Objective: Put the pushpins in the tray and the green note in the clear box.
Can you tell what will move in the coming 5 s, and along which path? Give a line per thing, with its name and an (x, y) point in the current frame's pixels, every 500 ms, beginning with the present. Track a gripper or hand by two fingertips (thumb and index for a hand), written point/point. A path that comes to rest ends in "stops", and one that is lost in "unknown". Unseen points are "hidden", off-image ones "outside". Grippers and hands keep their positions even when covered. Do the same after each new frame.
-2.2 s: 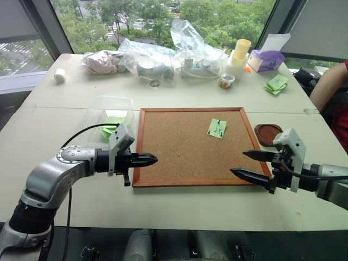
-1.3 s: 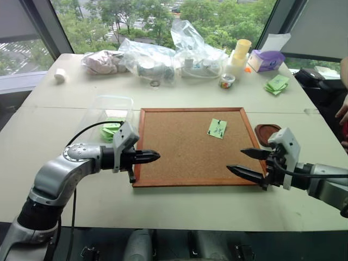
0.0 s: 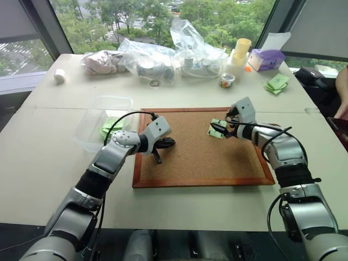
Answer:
dark pushpin: (219, 122) hidden hidden hidden hidden hidden (278, 136) (278, 136) (279, 136) (280, 136) hidden
right gripper: (210, 123)/(226, 117) (224, 118)/(233, 115) (239, 115)/(244, 113) (255, 119)/(257, 118) (263, 129)/(270, 127) (258, 129)/(273, 125) (251, 126)/(270, 122) (240, 129)/(252, 126) (229, 132)/(235, 130) (230, 129)/(233, 128) (257, 131)/(260, 129)
human hand: (334, 118)/(341, 123) outside outside outside outside outside (322, 110)/(326, 119) (325, 111)/(325, 117) (329, 113)/(324, 114) (334, 113)/(325, 113) (335, 111)/(326, 112)

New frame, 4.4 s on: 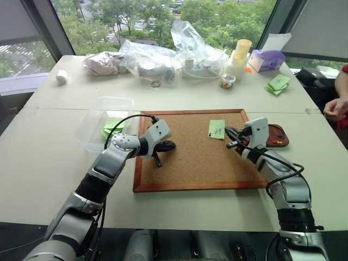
green paper note: (216, 129) (216, 130) (216, 130) (216, 130) (216, 130) (216, 130) (218, 127) (226, 110) (223, 110) (217, 113) (213, 117)
dark pushpin: (226, 129) hidden hidden hidden (276, 134) (276, 134) (276, 134) hidden hidden hidden hidden
dark pushpin: (210, 134) (210, 134) (210, 134) (210, 134) (210, 134) (210, 134) (211, 131) (217, 115) (215, 118) (208, 122) (206, 124)
left gripper: (176, 146)/(175, 144) (176, 146)/(174, 144) (176, 146)/(174, 144) (176, 147)/(174, 145) (176, 147)/(174, 145) (175, 147)/(174, 145) (176, 148)/(174, 146) (181, 143)/(179, 140) (202, 120)/(198, 118) (222, 110)/(216, 107) (222, 115)/(217, 113)
right gripper: (225, 129)/(227, 127) (252, 131)/(255, 129) (267, 132)/(271, 130) (233, 134)/(244, 128) (205, 136)/(221, 127) (204, 136)/(212, 132) (208, 131)/(211, 129) (214, 115)/(217, 114) (212, 118)/(214, 116) (206, 122)/(208, 120) (203, 124)/(205, 122)

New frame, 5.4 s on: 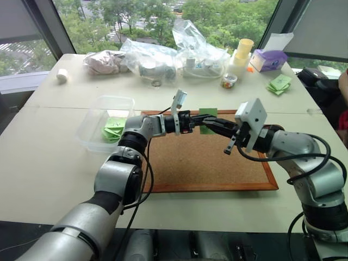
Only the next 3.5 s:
green paper note: (208, 121) (212, 127) (212, 130) (206, 127) (197, 123) (195, 122) (170, 124) (113, 128)
left gripper: (216, 118)/(212, 116) (220, 124)/(216, 122) (221, 127)/(217, 126) (214, 124)/(211, 122) (205, 119)/(202, 118) (203, 118)/(199, 117) (178, 120)/(173, 118) (122, 123)/(114, 118)
right gripper: (202, 121)/(204, 119) (245, 128)/(248, 126) (269, 131)/(275, 129) (262, 125)/(277, 124) (262, 127)/(276, 125) (261, 123)/(278, 121) (242, 123)/(261, 118) (194, 143)/(205, 124)
human hand: outside outside outside (340, 125)/(345, 127) (337, 126)/(342, 128) (333, 126)/(338, 129) outside (336, 128)/(342, 130)

